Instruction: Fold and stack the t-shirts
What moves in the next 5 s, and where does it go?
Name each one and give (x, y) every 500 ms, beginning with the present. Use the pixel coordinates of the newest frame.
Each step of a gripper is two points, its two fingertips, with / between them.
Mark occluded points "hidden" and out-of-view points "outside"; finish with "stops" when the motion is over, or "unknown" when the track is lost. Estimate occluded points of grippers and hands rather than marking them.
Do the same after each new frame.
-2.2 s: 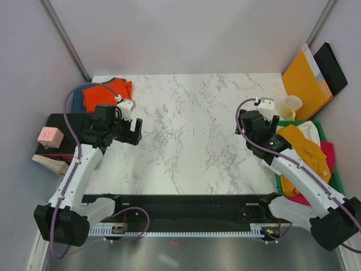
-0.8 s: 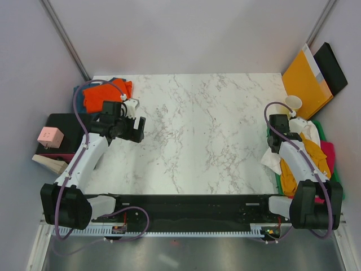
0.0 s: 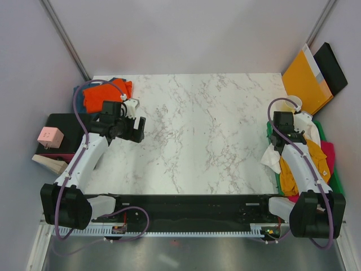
mustard yellow t-shirt: (302, 161) (302, 161) (252, 151) (190, 137) (133, 124) (133, 124) (133, 124) (133, 124) (134, 124) (139, 123) (146, 124)
robot's left gripper: (126, 131)/(143, 137) (126, 131)/(143, 137) (126, 131)/(143, 137) (125, 129)/(142, 135) (122, 128)/(140, 134) (114, 124)/(133, 127) (111, 118)/(130, 120) (107, 121)/(127, 122) (109, 126)/(129, 127) (110, 126)/(129, 128) (112, 127)/(131, 128)
robot's right gripper: (279, 138)/(287, 144) (280, 144)/(282, 144) (275, 103)/(275, 103) (188, 77)/(188, 77) (176, 104)/(189, 102) (167, 148)/(177, 143) (152, 157)/(161, 151) (138, 140)/(146, 136) (148, 143)/(156, 139) (163, 141)/(163, 141) (199, 123)/(205, 123)

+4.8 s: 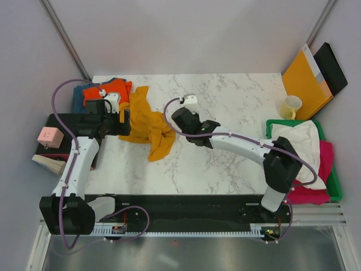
mustard yellow t-shirt: (146, 124) (146, 124) (146, 124) (146, 123) (149, 122) (158, 124) (161, 125) (172, 111) (180, 117) (172, 117) (181, 94)
robot's left gripper: (111, 127)/(130, 128) (113, 127)/(132, 129) (113, 128)/(131, 130) (113, 128)/(131, 130) (118, 131)/(135, 132) (116, 122)/(133, 123) (131, 129)/(137, 130) (127, 115)/(127, 115) (115, 102)/(115, 102) (119, 118)/(119, 118) (95, 40)/(95, 40)
robot's right gripper: (189, 124)/(189, 124) (174, 138)/(185, 134) (157, 135)/(166, 131) (159, 133)/(159, 133) (185, 125)/(185, 125) (210, 130)/(210, 130) (208, 132)/(208, 132) (233, 110)/(233, 110) (256, 105)/(256, 105) (257, 117)/(257, 117) (279, 53)/(279, 53)

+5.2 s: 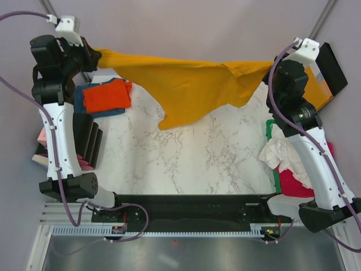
mustard yellow t-shirt: (189, 84) (193, 118) (181, 130) (181, 142) (180, 144) stops
robot's left gripper: (99, 53)/(99, 53) (108, 94)/(108, 94) (115, 98)/(115, 98) (124, 117)/(124, 117) (132, 122)/(133, 123) (123, 119)/(139, 120) (122, 118)/(139, 119) (124, 121)/(140, 122) stops
robot's right gripper: (278, 65)/(278, 65) (288, 81)/(288, 81) (270, 88)/(270, 88) (255, 108)/(255, 108) (246, 114)/(246, 114) (236, 111)/(245, 113) (231, 113)/(244, 116) (221, 129)/(229, 130) (230, 123)/(238, 125) (242, 119)/(250, 122) (242, 120)/(246, 122)

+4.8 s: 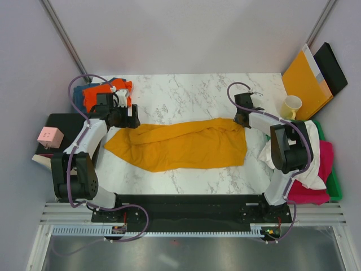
mustard yellow t-shirt: (180, 145) (180, 145) (180, 145) (180, 145) (180, 145) (180, 145) (180, 145) (182, 139) (184, 132) (181, 129) (185, 141)
robot's left gripper: (123, 122)/(139, 124) (123, 122)/(139, 124) (124, 131)/(140, 132) (126, 141)/(140, 143) (122, 140)/(137, 141) (127, 140)/(132, 140) (129, 138)/(129, 138) (113, 93)/(113, 93) (116, 99)/(116, 99) (114, 110)/(114, 110) (128, 120)/(128, 120)
robot's right gripper: (241, 121)/(248, 123) (244, 120)/(244, 120) (243, 115)/(243, 115) (242, 116)/(242, 116) (243, 116)/(243, 116) (243, 116)/(243, 116) (242, 116)/(242, 116) (255, 81)/(255, 81) (270, 80)/(270, 80) (284, 76)/(284, 76) (271, 71)/(271, 71)

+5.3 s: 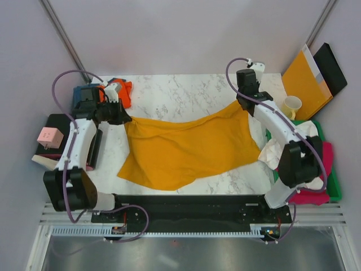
mustard yellow t-shirt: (188, 147) (179, 135) (179, 136) (179, 136) (179, 136) (179, 136) (182, 134) (191, 125) (197, 126) (202, 133) (208, 128)
robot's left gripper: (131, 119)/(131, 119) (125, 106)/(131, 106) (121, 111)/(135, 111) (127, 122)/(137, 121) (127, 120)/(136, 119) (130, 121)/(134, 121) (130, 119)/(130, 119) (118, 88)/(118, 88) (103, 108)/(103, 108) (93, 107)/(93, 107) (86, 102)/(86, 102)
robot's right gripper: (248, 92)/(248, 92) (239, 88)/(239, 88) (236, 90)/(236, 90) (234, 90)/(234, 90) (234, 90)/(234, 90) (234, 90)/(234, 90) (235, 93)/(235, 93) (266, 68)/(266, 68) (303, 76)/(303, 76) (331, 59)/(331, 59) (326, 45)/(326, 45)

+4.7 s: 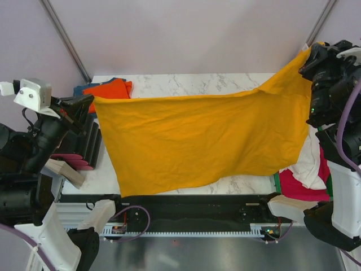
mustard yellow t-shirt: (204, 135) (211, 122) (192, 135) (189, 126) (187, 85) (189, 105) (194, 143) (195, 156) (190, 144) (187, 136) (187, 137)
robot's left gripper: (92, 93)/(92, 93) (83, 114)/(83, 114) (108, 93)/(108, 93) (117, 81)/(117, 81) (95, 61)/(95, 61) (76, 109)/(76, 109) (113, 101)/(113, 101) (128, 115)/(128, 115) (124, 90)/(124, 90) (127, 91)/(127, 91) (128, 89)/(128, 89)
robot's right gripper: (320, 43)/(320, 43) (346, 48)/(346, 48) (278, 47)/(278, 47) (246, 56)/(246, 56) (259, 34)/(259, 34) (345, 28)/(345, 28) (259, 66)/(259, 66) (239, 86)/(239, 86) (231, 76)/(231, 76) (227, 75)/(227, 75) (228, 79)/(228, 79)

